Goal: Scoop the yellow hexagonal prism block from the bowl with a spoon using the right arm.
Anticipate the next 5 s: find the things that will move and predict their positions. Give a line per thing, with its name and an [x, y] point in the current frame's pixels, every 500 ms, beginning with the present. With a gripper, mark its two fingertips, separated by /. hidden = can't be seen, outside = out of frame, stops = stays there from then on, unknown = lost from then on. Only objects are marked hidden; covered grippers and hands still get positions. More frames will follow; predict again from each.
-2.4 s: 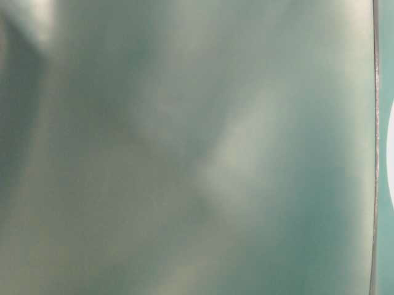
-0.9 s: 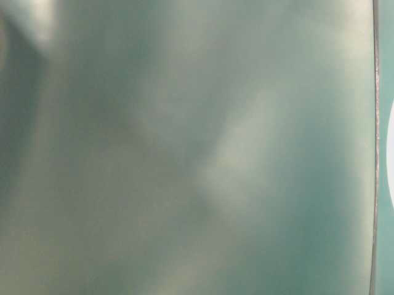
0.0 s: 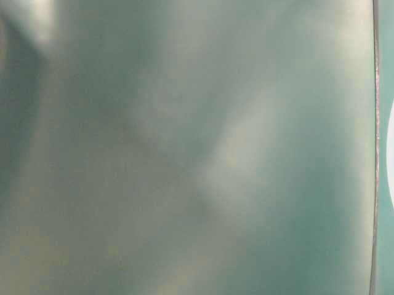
red spoon: hidden hidden hidden hidden hidden hidden hidden [382, 26] [371, 36] [364, 49] [381, 60]

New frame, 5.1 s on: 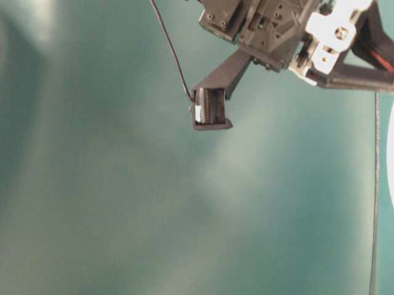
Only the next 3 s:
red spoon: [385, 63] [380, 83] [376, 103] [369, 120] [315, 116] [262, 112] [230, 109]
black robot gripper: outside outside outside [389, 132]/[388, 138] [327, 114]/[323, 119] [264, 95]/[259, 100] [227, 84]/[221, 89]

